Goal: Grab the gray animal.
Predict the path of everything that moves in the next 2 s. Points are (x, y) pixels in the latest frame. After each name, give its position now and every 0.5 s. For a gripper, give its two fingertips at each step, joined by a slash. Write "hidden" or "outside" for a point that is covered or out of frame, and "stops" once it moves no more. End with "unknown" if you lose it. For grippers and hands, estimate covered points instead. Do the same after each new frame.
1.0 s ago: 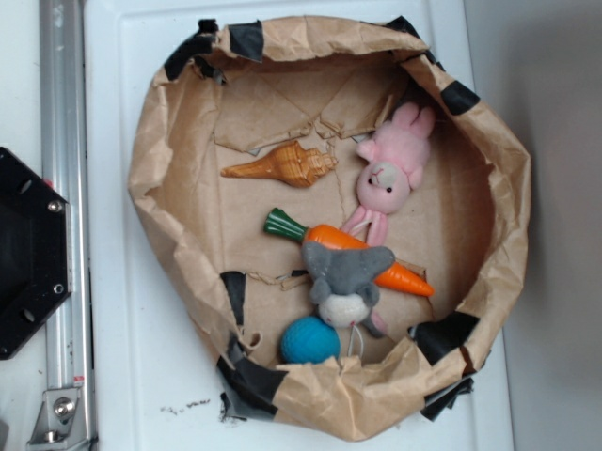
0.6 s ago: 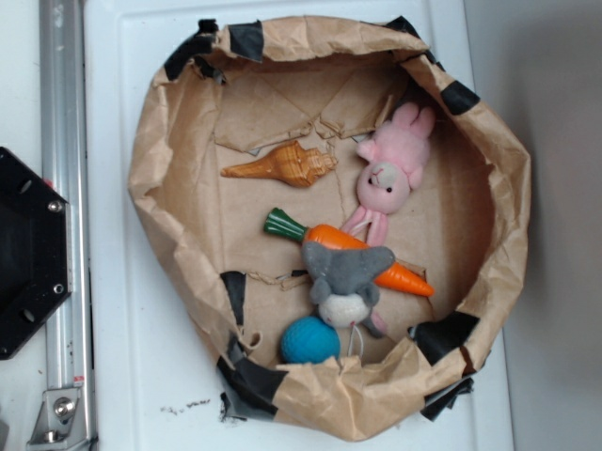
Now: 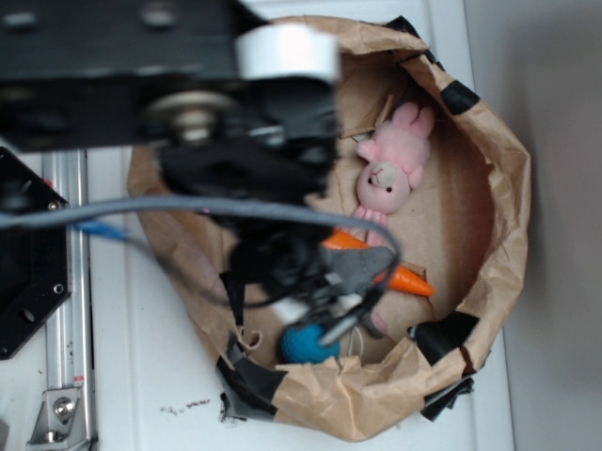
gray plush animal: (345, 284) (346, 285) (351, 289) (353, 277) (344, 192)
orange toy carrot: (348, 252) (353, 247) (379, 225) (359, 252) (358, 246)
pink plush bunny: (391, 169) (393, 167) (399, 156) hidden hidden
black robot gripper: (262, 289)/(312, 242) (311, 277)/(359, 237) (339, 278)/(377, 250) (351, 266)/(378, 244) (349, 192)/(374, 173)

